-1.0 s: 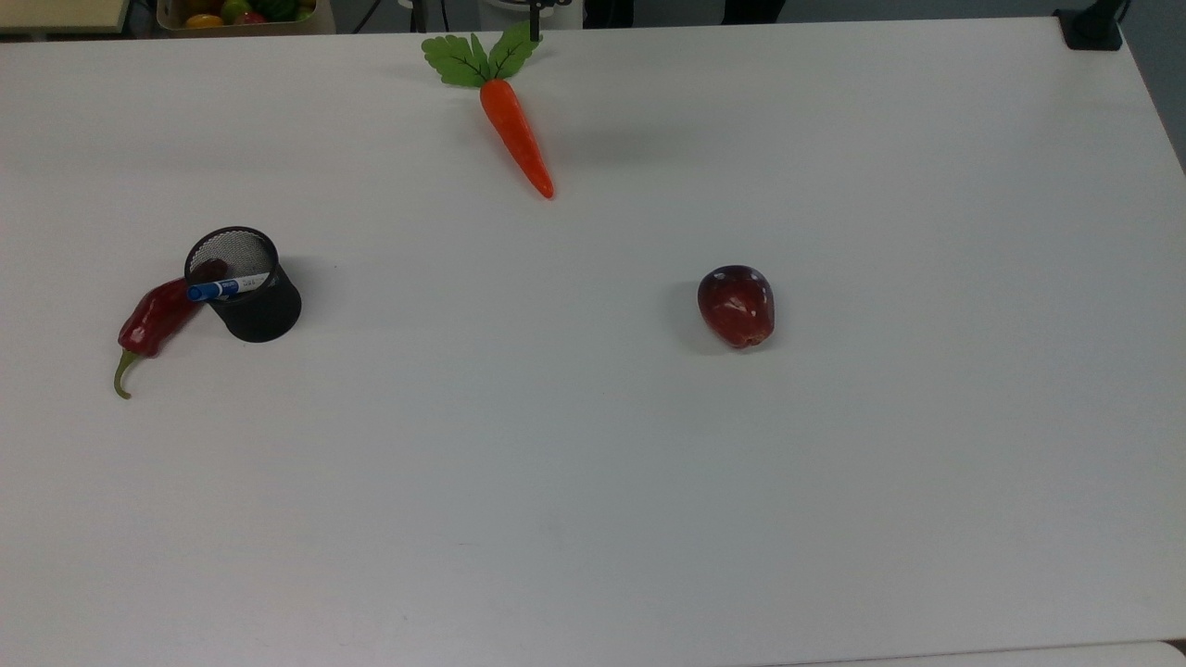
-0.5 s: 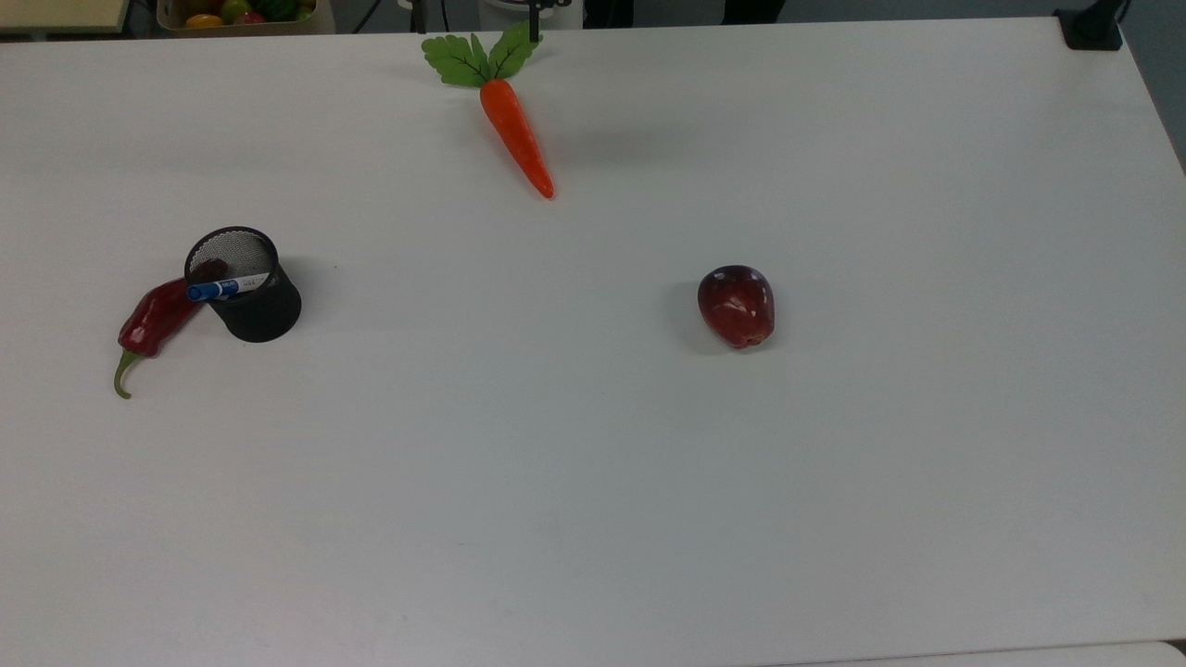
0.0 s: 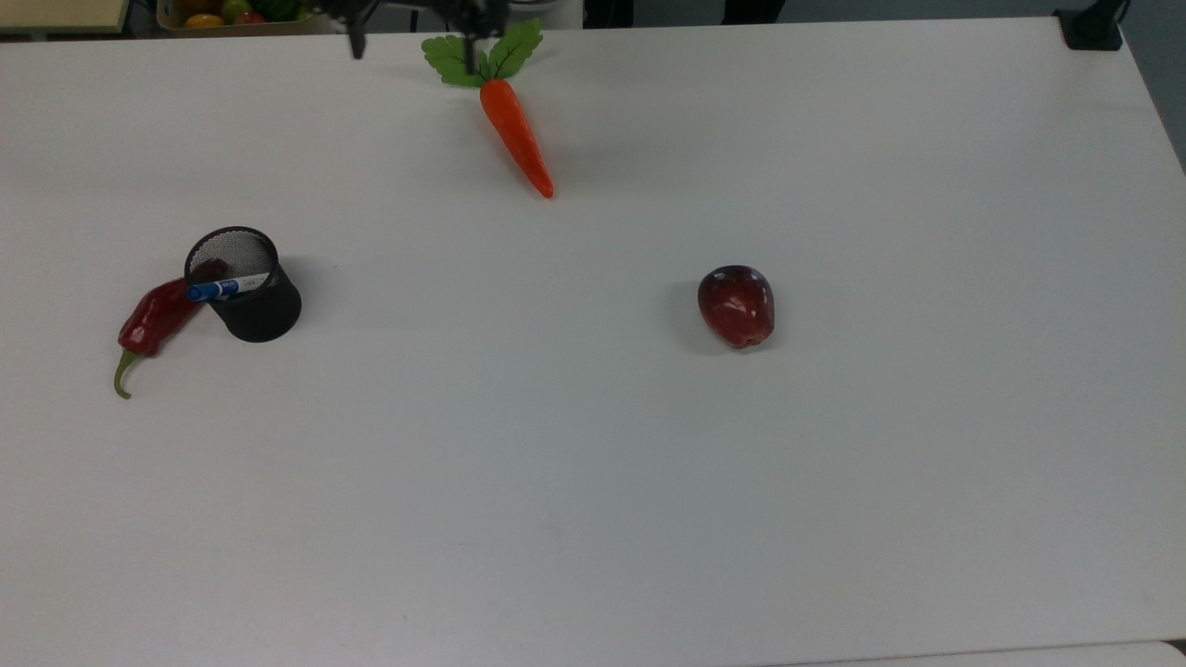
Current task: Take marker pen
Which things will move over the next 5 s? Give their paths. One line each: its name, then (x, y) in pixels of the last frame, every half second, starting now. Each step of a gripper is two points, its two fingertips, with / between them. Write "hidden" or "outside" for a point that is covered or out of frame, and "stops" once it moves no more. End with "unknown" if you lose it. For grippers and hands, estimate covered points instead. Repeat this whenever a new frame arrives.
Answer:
blue and white marker pen: (234, 285) (234, 285) (234, 285) (234, 285) (233, 285) (232, 285) (222, 278) (189, 249) (254, 249) (419, 250) (503, 249)
gripper: (363, 55)/(466, 68) (232, 138)/(327, 164) (153, 223)/(234, 253) (172, 278)/(221, 297) (179, 292)/(210, 305) (185, 298)/(204, 305) (177, 295)/(193, 301) (128, 251)/(146, 258) (192, 243)/(211, 249) (420, 276)/(438, 280) (500, 273)/(518, 275)

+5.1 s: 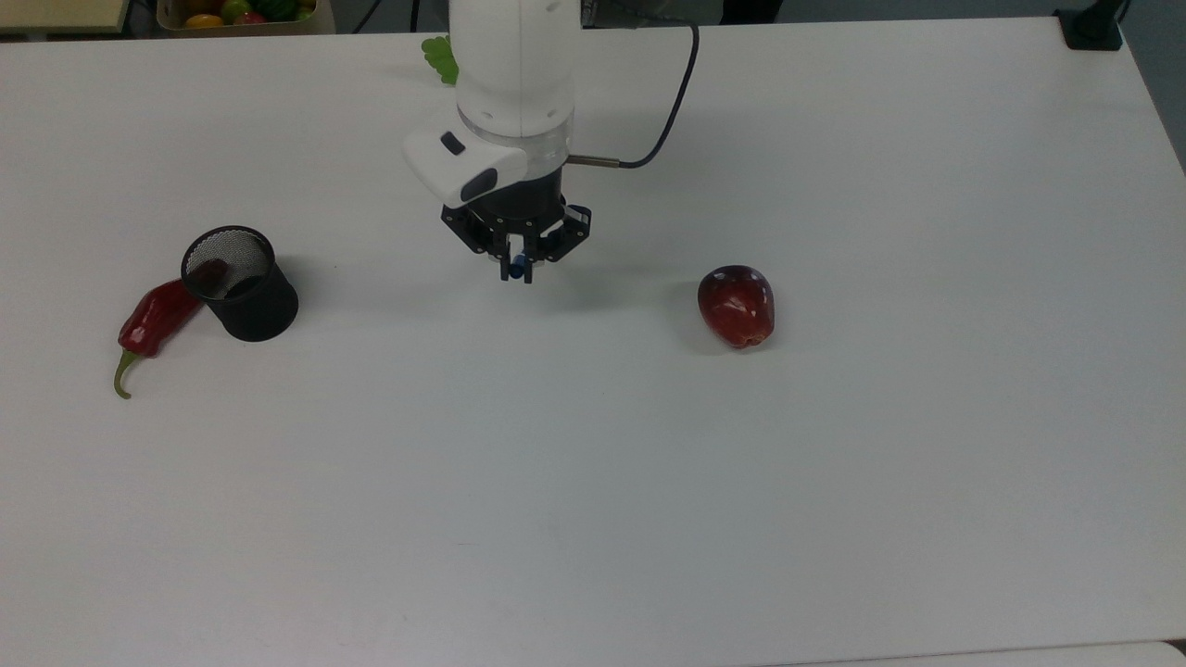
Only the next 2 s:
blue and white marker pen: (517, 248) (520, 317) (523, 328) (538, 327) (539, 326)
gripper: (508, 276)/(526, 278) (511, 278)/(541, 281) (481, 267)/(569, 276) (473, 179)/(567, 190) (452, 43)/(552, 54)

